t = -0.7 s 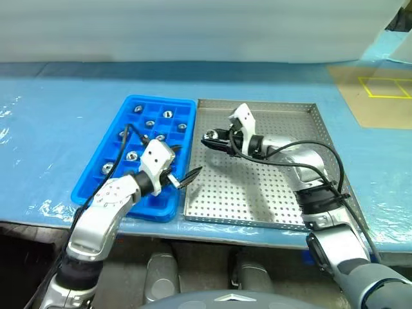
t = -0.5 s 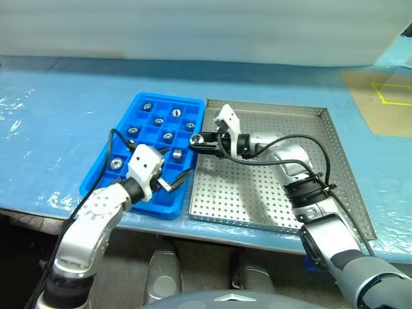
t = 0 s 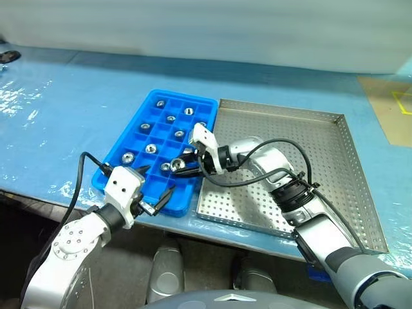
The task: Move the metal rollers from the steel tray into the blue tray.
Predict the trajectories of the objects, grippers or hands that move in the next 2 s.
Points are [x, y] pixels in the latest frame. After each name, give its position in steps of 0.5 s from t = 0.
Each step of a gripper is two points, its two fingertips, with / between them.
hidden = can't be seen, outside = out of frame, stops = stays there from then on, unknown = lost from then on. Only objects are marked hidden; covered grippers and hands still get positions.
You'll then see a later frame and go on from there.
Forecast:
silver metal roller: [178, 165] [177, 175] [175, 185] [171, 194] [157, 200]
left gripper: [150, 166]/[175, 186] [156, 159]/[180, 179] [162, 151]/[185, 171] [176, 143]/[197, 163] [187, 136]/[206, 156]
right gripper: [171, 173]/[175, 159] [179, 170]/[183, 153] [186, 167]/[191, 147] [201, 159]/[210, 140] [230, 152]/[246, 136]

